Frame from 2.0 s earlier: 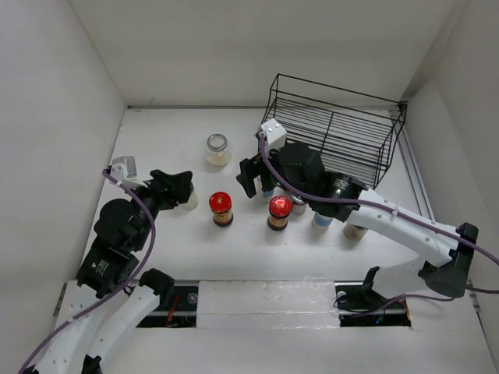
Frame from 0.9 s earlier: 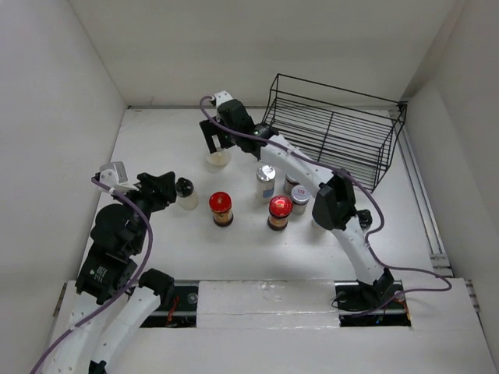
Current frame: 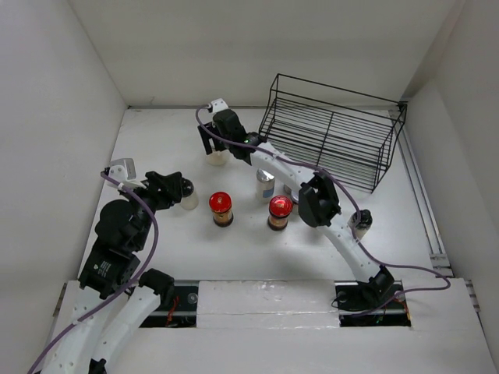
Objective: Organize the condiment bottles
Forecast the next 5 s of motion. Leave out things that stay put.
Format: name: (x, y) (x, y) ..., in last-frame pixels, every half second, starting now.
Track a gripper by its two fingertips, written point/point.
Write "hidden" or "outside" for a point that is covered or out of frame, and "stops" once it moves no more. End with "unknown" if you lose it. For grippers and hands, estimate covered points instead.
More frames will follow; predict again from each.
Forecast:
wide glass jar with silver lid: (218, 150) (218, 150) (218, 153) (214, 97) (275, 80) (276, 109) (282, 111) (279, 117) stops
robot's right gripper: (206, 144)/(225, 136) (204, 147)/(225, 138) (207, 146)/(225, 139) (208, 87)/(230, 79) (270, 63)/(292, 61) (271, 96)/(291, 93) (276, 99)/(297, 97) (267, 108)/(292, 104) (308, 120)/(309, 120) (312, 191)/(341, 190) (318, 199)/(341, 200)

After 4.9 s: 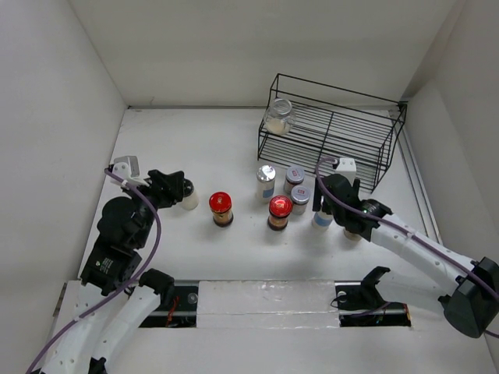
blue-label bottle with silver cap: (326, 212) (331, 204) (323, 119) (303, 65) (296, 74) (287, 86) stops
robot's right gripper: (318, 199)/(341, 199) (325, 199)/(344, 200) (328, 78)/(350, 80) (300, 43)/(318, 44) (290, 66)/(306, 67) (279, 74)/(302, 74) (284, 64)/(311, 62) (231, 171)/(247, 159) (249, 172)/(274, 161) (255, 177)/(276, 169) (255, 175)/(271, 169)

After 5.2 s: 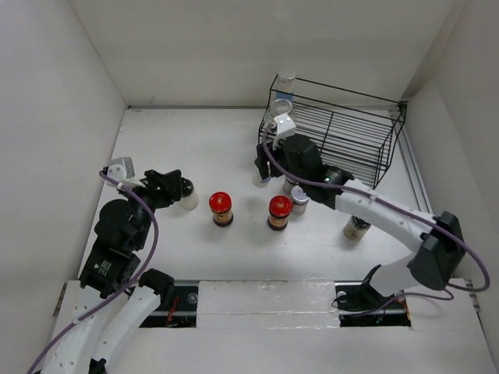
blue-label bottle with silver cap: (264, 169) (311, 74) (315, 75) (313, 86) (309, 96) stops
red-lidded sauce jar: (221, 210) (221, 210) (221, 210) (221, 210) (221, 210) (221, 210) (221, 210) (221, 210) (223, 210) (252, 172) (313, 95)
robot's right gripper: (256, 159)/(274, 151) (311, 57)/(333, 55) (311, 55)/(330, 54) (308, 71)/(326, 70) (297, 81)/(322, 79) (289, 109)/(289, 109) (219, 230)/(236, 206) (216, 216)/(234, 197) (207, 209)/(222, 195) (226, 179)/(242, 164) (319, 71)/(342, 66)

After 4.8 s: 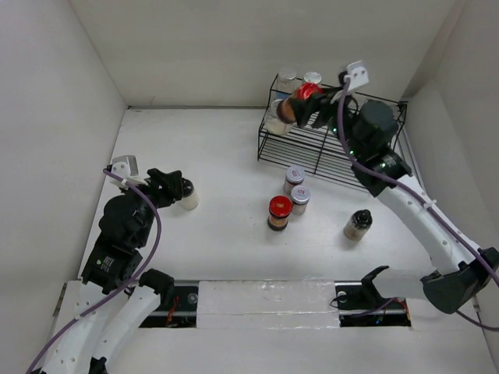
red-lidded sauce jar: (299, 104) (338, 80) (344, 84) (337, 100) (330, 104) stops
red-lidded sauce jar: (279, 213) (279, 213) (279, 213) (279, 213) (279, 213) (279, 213) (279, 213) (279, 213) (279, 215) (328, 115) (356, 96)
robot's right gripper: (288, 98)/(310, 89) (332, 60)/(355, 59) (337, 67)/(359, 66) (329, 86)/(349, 85) (319, 91)/(342, 90) (326, 98)/(326, 98) (271, 197)/(295, 184) (267, 211)/(291, 199) (268, 211)/(286, 202) (324, 98)/(348, 96) (360, 68)/(382, 70)

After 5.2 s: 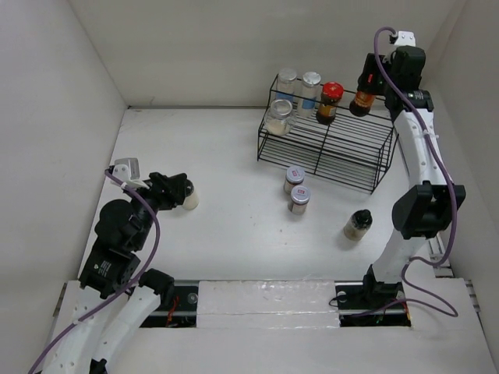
red-lidded sauce jar: (365, 96) (353, 110) (349, 109) (349, 109) (349, 109) (349, 109) (349, 109) hidden (349, 109) stops
black-capped bottle of white powder: (186, 193) (186, 193) (186, 193) (186, 193) (186, 194) (207, 178) (274, 143) (316, 124) (306, 124) stops
robot's left gripper: (166, 175)/(184, 173) (167, 175)/(184, 173) (167, 175)/(184, 173) (139, 181)/(154, 176) (135, 183)/(150, 177) (140, 181)/(156, 175) (143, 180)/(160, 175) (144, 180)/(160, 175) (144, 179)/(161, 174) (147, 179)/(164, 175) (149, 182)/(166, 181)
robot's right gripper: (359, 79)/(381, 80) (343, 96)/(363, 98) (356, 85)/(376, 87) (218, 180)/(235, 164) (179, 200)/(193, 180) (187, 201)/(199, 187) (302, 105)/(324, 99) (308, 123)/(326, 120) (292, 120)/(315, 115) (332, 152)/(359, 157) (352, 205)/(375, 220)

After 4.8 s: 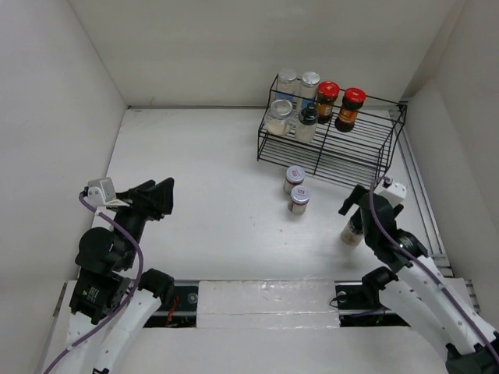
black-capped bottle of beige spice: (354, 230) (350, 223) (340, 201) (335, 150) (329, 125) stops
small jar with white lid: (299, 199) (299, 199) (299, 199) (299, 199) (299, 199) (299, 199) (299, 199) hidden (334, 157) (351, 145) (351, 143)
robot's left gripper: (153, 179)/(170, 177) (145, 184)/(162, 184) (141, 186)/(159, 185) (146, 183)/(163, 181) (148, 180)/(166, 177) (148, 179)/(167, 176) (153, 177)/(171, 174) stops
robot's right gripper: (346, 200)/(372, 212) (346, 214)/(370, 226) (336, 219)/(355, 225) (332, 134)/(352, 138) (326, 127)/(346, 128) (322, 129)/(343, 130) (288, 207)/(312, 198) (288, 199)/(305, 195) (327, 146)/(348, 147) (346, 140)/(365, 142) (336, 126)/(365, 128)

